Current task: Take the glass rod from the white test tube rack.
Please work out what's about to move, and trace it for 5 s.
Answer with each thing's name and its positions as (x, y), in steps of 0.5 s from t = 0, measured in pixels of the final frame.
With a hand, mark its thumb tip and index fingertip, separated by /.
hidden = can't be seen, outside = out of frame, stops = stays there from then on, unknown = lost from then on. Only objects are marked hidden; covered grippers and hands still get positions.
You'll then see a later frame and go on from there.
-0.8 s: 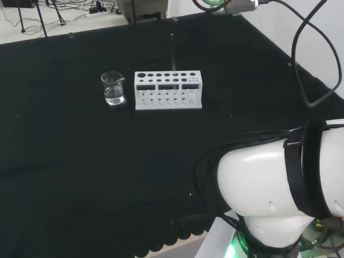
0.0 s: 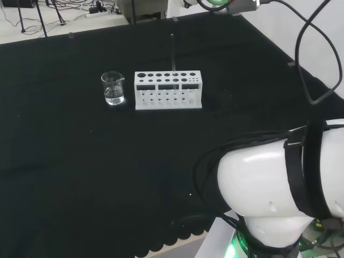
robot hand: outside outside outside outside (169, 13)/(171, 0) (168, 17)/(171, 2) (166, 22)/(170, 5) (166, 28)/(169, 10) (167, 35)/(168, 17) (168, 41)/(169, 24) (170, 45)/(171, 31)

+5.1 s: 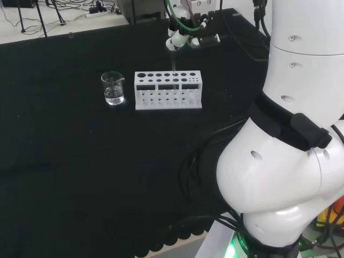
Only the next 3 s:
clear glass rod: (174, 66) (174, 66) (174, 66) (174, 66) (173, 52) (178, 42) (176, 33)
robot hand: (170, 46)/(171, 32) (171, 48)/(170, 37) (170, 49)/(168, 39) (173, 50)/(169, 41) (169, 33)/(165, 23) (176, 23)/(170, 15) (175, 10)/(172, 2)

